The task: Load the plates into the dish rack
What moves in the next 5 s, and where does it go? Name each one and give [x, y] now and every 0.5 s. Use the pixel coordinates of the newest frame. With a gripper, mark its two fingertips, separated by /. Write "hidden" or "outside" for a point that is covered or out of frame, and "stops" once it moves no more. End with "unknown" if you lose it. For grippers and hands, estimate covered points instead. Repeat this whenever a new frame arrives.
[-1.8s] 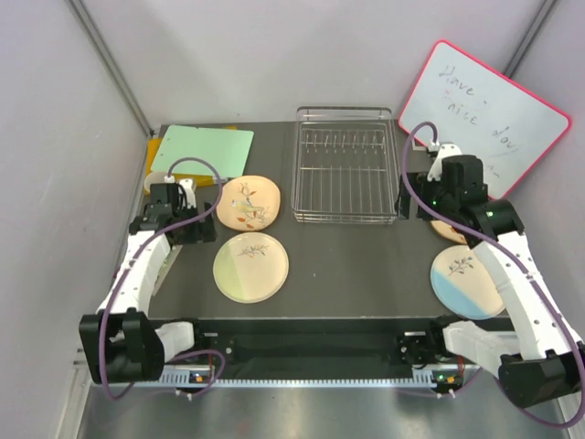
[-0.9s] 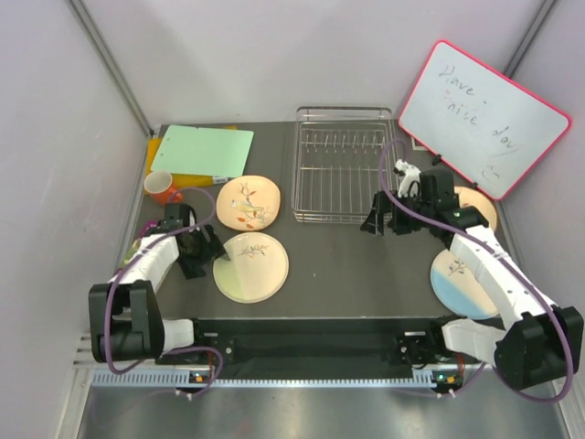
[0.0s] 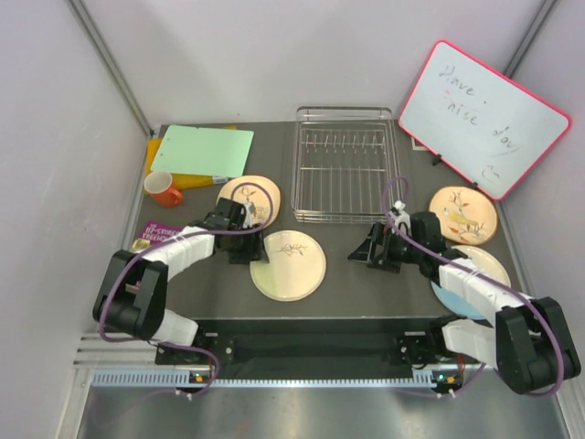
green and cream plate: [288, 265] [311, 269] [318, 270] [321, 264] [323, 258] [323, 202] [352, 130] [382, 120] [383, 122] [383, 132] [384, 137]
robot's left gripper: [252, 263]/[268, 262] [274, 269]/[290, 270] [281, 274]/[297, 277] [292, 290]/[306, 295] [289, 292]/[306, 301] [259, 219]/[284, 240] [234, 211]/[262, 230] [220, 207]/[250, 221] [223, 209]/[253, 222] [219, 208]/[249, 220] [231, 187]/[231, 187]
robot's right gripper: [348, 257]/[367, 264] [342, 271]/[358, 282] [334, 269]/[350, 281] [330, 256]/[344, 264] [329, 262]/[331, 262] [327, 207]/[329, 206] [362, 112]/[365, 111] [389, 113]/[392, 113] [390, 116]/[393, 116] [383, 131]/[387, 131] [380, 104]/[414, 105]

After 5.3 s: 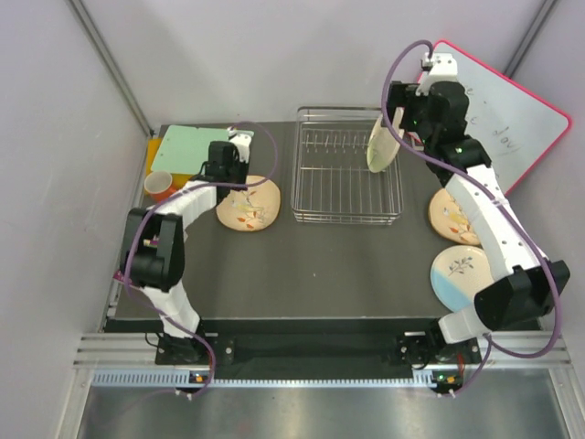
beige bird plate: [248, 203] [248, 203] [250, 208] [265, 253] [266, 260] [267, 260] [270, 261] [282, 263] [285, 260] [286, 260] [282, 258]
robot's left gripper: [243, 179]/[243, 179] [253, 198]/[253, 198] [261, 231]/[261, 231] [267, 285]/[267, 285] [222, 208]/[245, 204] [226, 250]/[246, 240] [240, 260]/[252, 252] [254, 270]/[266, 262] [258, 271]/[271, 265] [261, 280]/[273, 273] [265, 298]/[277, 291]
robot's right gripper: [386, 105]/[423, 106] [375, 137]/[409, 134] [348, 181]/[378, 173] [338, 191]/[367, 183] [318, 243]/[340, 239] [310, 260]/[328, 262] [300, 257]/[320, 265] [291, 259]/[309, 268] [292, 258]/[307, 262] [291, 254]/[305, 257] [283, 245]/[294, 244]

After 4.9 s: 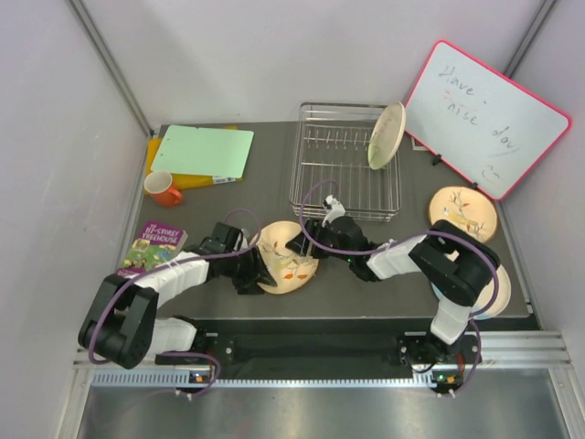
beige bird plate: [284, 257] [273, 262] [271, 262] [274, 270] [280, 270] [292, 268] [293, 269] [294, 271] [294, 225] [318, 140] [361, 122]
robot's left gripper: [264, 291]/[276, 285] [264, 300]/[276, 293] [261, 297]/[273, 291] [247, 259]/[265, 255] [247, 254]/[262, 252] [267, 262]/[267, 263] [268, 264]/[268, 264] [270, 267]/[270, 267] [256, 224]/[266, 232] [224, 165]/[248, 178] [221, 181]/[245, 188]
robot's right gripper: [285, 245]/[297, 245] [273, 257]/[281, 253] [271, 268]/[277, 263] [282, 275]/[286, 271] [292, 267]/[295, 265] [300, 265]/[304, 262] [302, 263]/[304, 261] [301, 264]/[303, 263] [304, 228]/[306, 226] [332, 128]/[336, 126] [369, 117]/[374, 116]

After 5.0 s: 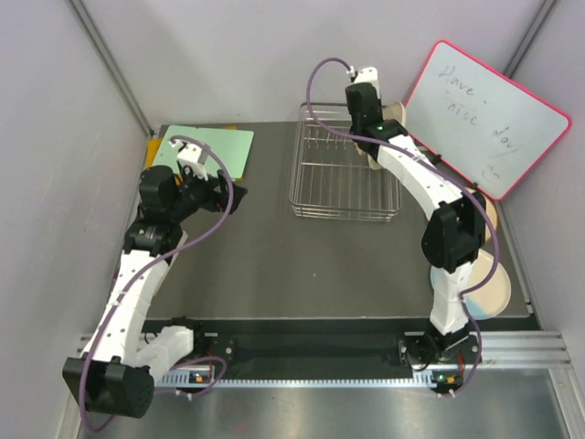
beige bird plate: [362, 122] hidden hidden hidden [372, 136] stops
blue and cream plate: [471, 282] [471, 282] [471, 282] [471, 282] [471, 282] [471, 282] [471, 282] [471, 282] [471, 282] [448, 284] [428, 285]
robot's left gripper: [221, 181]/[245, 188] [224, 183]/[248, 189] [225, 184]/[249, 190] [228, 186]/[251, 191] [230, 183]/[253, 188] [287, 211]/[290, 216] [333, 275]/[333, 289] [337, 268]/[337, 283] [337, 268]/[338, 282] [328, 286]/[330, 296] [372, 286]/[372, 286]
robot's right gripper: [369, 117]/[374, 116] [380, 107]/[385, 107] [379, 124]/[384, 124] [374, 130]/[383, 129] [381, 125]/[401, 122] [492, 167]/[531, 164] [495, 260]/[524, 256] [485, 280]/[516, 278] [481, 278]/[509, 278] [465, 285]/[488, 283] [444, 281]/[462, 280]

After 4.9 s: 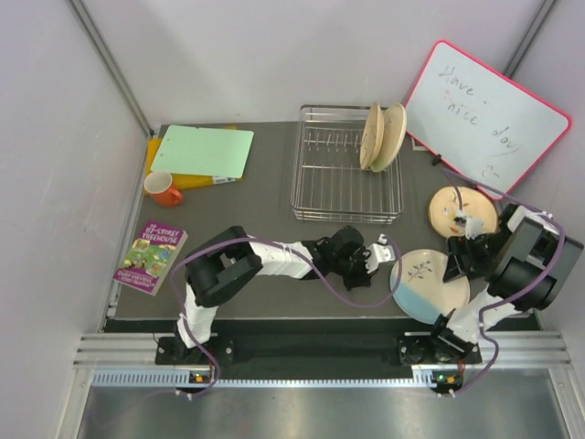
blue and cream plate: [430, 286] [417, 271] [409, 261] [408, 261] [406, 265] [403, 271] [401, 276] [398, 276] stops
beige bird plate: [463, 215] [463, 215] [463, 214] [462, 213] [460, 210] [457, 206] stops
robot's left gripper: [370, 285]/[370, 285] [391, 309]/[391, 309] [397, 298]/[397, 298] [350, 258]/[354, 267] [365, 249]/[367, 257] [363, 250]/[365, 257] [351, 276]/[353, 282] [372, 308]/[374, 314] [365, 304]/[367, 310] [345, 274]/[356, 287] [352, 280]/[365, 279]
robot's right gripper: [444, 281]/[463, 280] [439, 283]/[454, 285] [430, 285]/[437, 291] [447, 259]/[462, 260] [440, 251]/[450, 256] [427, 257]/[437, 260] [422, 262]/[432, 265] [420, 265]/[429, 269] [417, 265]/[428, 270] stops

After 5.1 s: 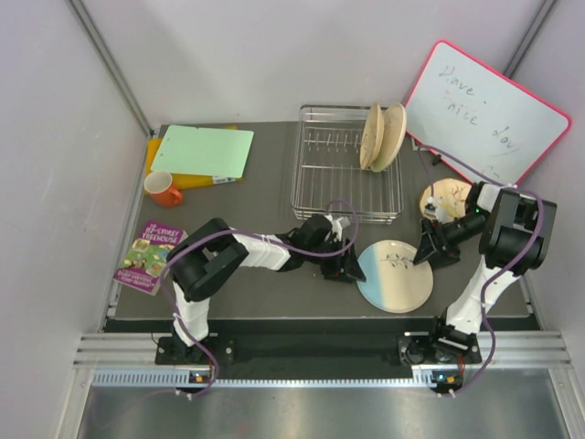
blue and cream plate: [395, 276] [400, 277] [392, 282] [390, 280] [390, 280] [388, 278] [383, 279] [362, 217] [347, 190] [350, 174] [363, 152]
robot's left gripper: [353, 281]/[365, 279] [366, 288]/[376, 285] [373, 287]/[382, 284] [381, 280]/[383, 279] [378, 278]/[380, 278] [376, 276]/[378, 276] [374, 277]/[375, 278] [355, 224]/[356, 225] [331, 185]/[331, 186] [329, 182]/[329, 183] [296, 155]/[304, 162]
robot's right gripper: [414, 264]/[428, 269] [417, 263]/[429, 266] [415, 269]/[421, 271] [409, 271]/[415, 275] [404, 271]/[406, 272] [404, 275]/[404, 273] [408, 272]/[410, 269] [421, 211]/[427, 199] [388, 179]/[389, 164] [356, 187]/[355, 177] [356, 176]/[357, 175]

